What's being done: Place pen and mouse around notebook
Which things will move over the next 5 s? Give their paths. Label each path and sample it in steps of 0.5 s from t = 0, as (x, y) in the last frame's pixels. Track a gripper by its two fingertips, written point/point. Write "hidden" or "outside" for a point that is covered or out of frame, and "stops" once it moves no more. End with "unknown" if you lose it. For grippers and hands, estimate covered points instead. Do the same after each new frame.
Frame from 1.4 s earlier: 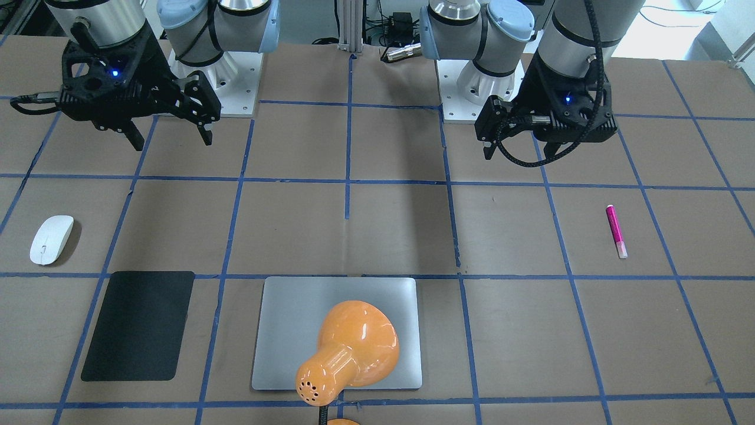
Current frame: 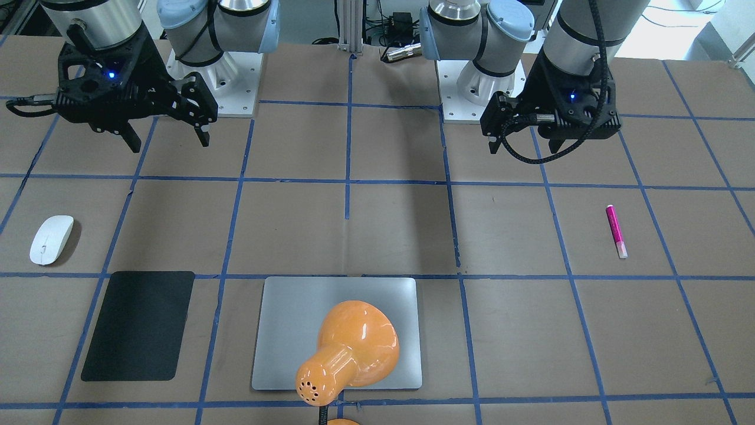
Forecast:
white computer mouse: (52, 240) (52, 240) (52, 240) (52, 240) (52, 240) (52, 240) (52, 240) (53, 242) (56, 254) (59, 266) (81, 284)
robot's left gripper: (549, 150)/(495, 150) (546, 155)/(492, 155) (553, 162)/(500, 163) (616, 183)/(567, 189) (672, 203)/(629, 207) (675, 228)/(633, 228) (654, 231)/(615, 231) (646, 232)/(610, 230) (637, 234)/(606, 232) (630, 237)/(604, 236) (618, 238)/(611, 237)
robot's right gripper: (202, 143)/(139, 149) (123, 151)/(57, 156) (42, 159)/outside (20, 190)/outside (51, 224)/(0, 227) (68, 233)/(22, 235) (75, 237)/(32, 239) (73, 240)/(41, 240) (65, 244)/(36, 243) (87, 270)/(56, 269) (131, 308)/(99, 307)

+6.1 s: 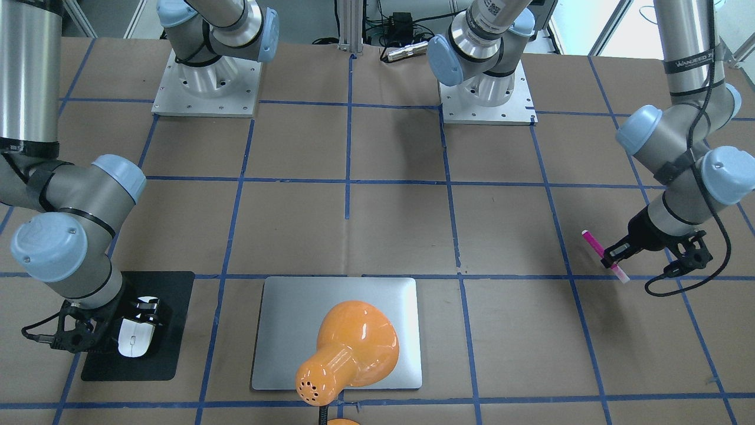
pink pen: (605, 256) (547, 262) (488, 268) (437, 269) (401, 256) (365, 243) (350, 239) stops
robot's left gripper: (610, 261)/(604, 264) (562, 279)/(558, 283) (494, 282)/(490, 287) (427, 266)/(424, 272) (383, 248)/(380, 254) (362, 238)/(359, 244) (358, 237)/(355, 245) (375, 229)/(354, 255) (430, 240)/(396, 262) (517, 224)/(471, 236) (565, 180)/(513, 184)
robot's right gripper: (161, 325)/(117, 322) (158, 308)/(108, 305) (186, 236)/(128, 235) (218, 173)/(151, 173) (220, 175)/(152, 177) (212, 168)/(145, 169) (201, 169)/(135, 168) (207, 165)/(142, 165) (208, 165)/(143, 164) (210, 162)/(145, 162) (213, 159)/(149, 159)

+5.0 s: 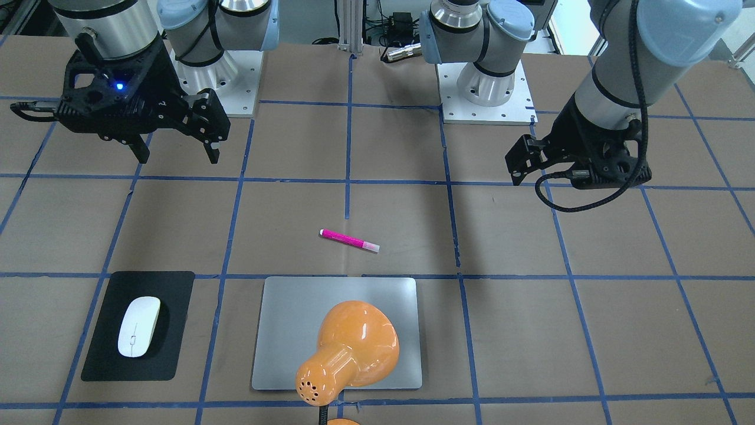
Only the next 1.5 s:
robot's left gripper: (565, 180)/(514, 183) (567, 151)/(516, 153) (542, 143)/(490, 143) (539, 138)/(486, 137)

